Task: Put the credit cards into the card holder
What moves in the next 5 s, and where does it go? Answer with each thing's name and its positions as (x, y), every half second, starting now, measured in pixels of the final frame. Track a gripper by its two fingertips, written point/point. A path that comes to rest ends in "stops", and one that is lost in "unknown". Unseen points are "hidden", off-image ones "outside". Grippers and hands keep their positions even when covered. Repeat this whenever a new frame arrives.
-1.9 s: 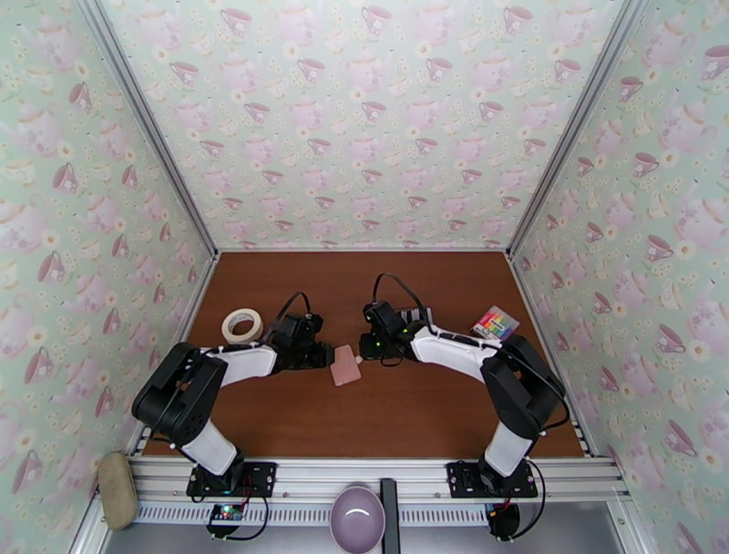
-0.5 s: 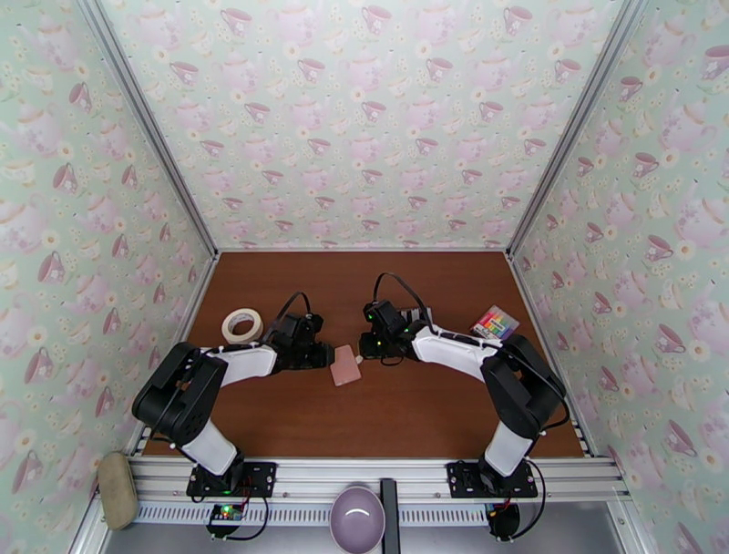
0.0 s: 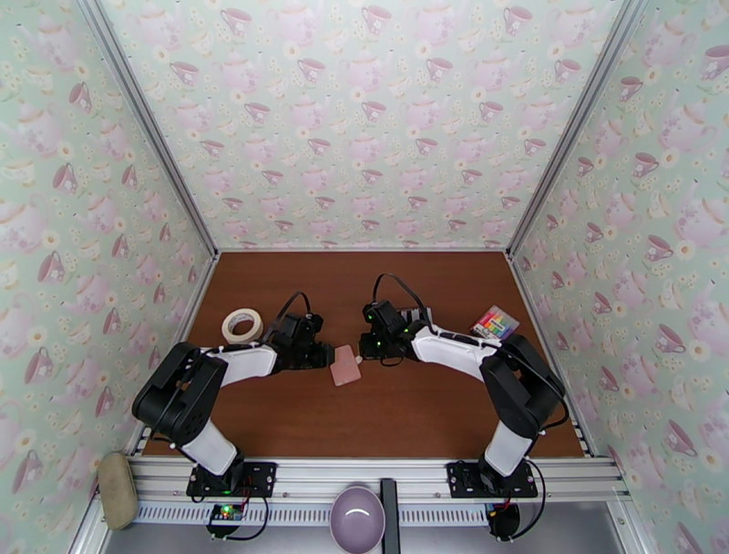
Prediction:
right gripper: (361, 358)/(361, 352) (360, 360)/(360, 355) (353, 364)/(353, 359) (345, 369)/(344, 363) stops

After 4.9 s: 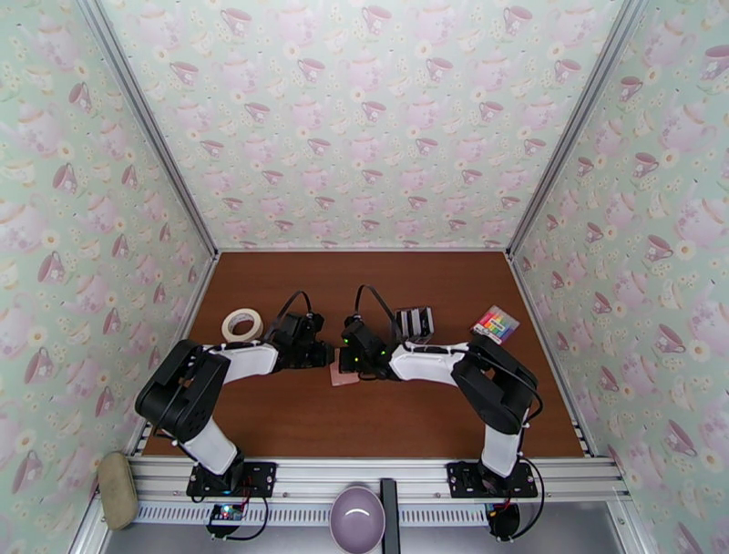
left gripper: (333, 362)/(333, 355) (333, 362)/(333, 355) (333, 362)/(333, 355) (333, 362)/(333, 355) (333, 362)/(333, 354) (334, 363)/(334, 355) (335, 369)/(335, 360) (339, 364)/(339, 356) (338, 362)/(338, 353) (310, 336)/(310, 321) (288, 340)/(283, 323)
right gripper: (342, 372)/(341, 365) (341, 372)/(341, 365) (338, 374)/(337, 366) (337, 376)/(336, 368) (339, 381)/(338, 372) (345, 385)/(344, 375) (351, 381)/(351, 372) (352, 380)/(351, 370) (349, 377)/(347, 368) (387, 344)/(389, 322) (451, 326)/(458, 308)

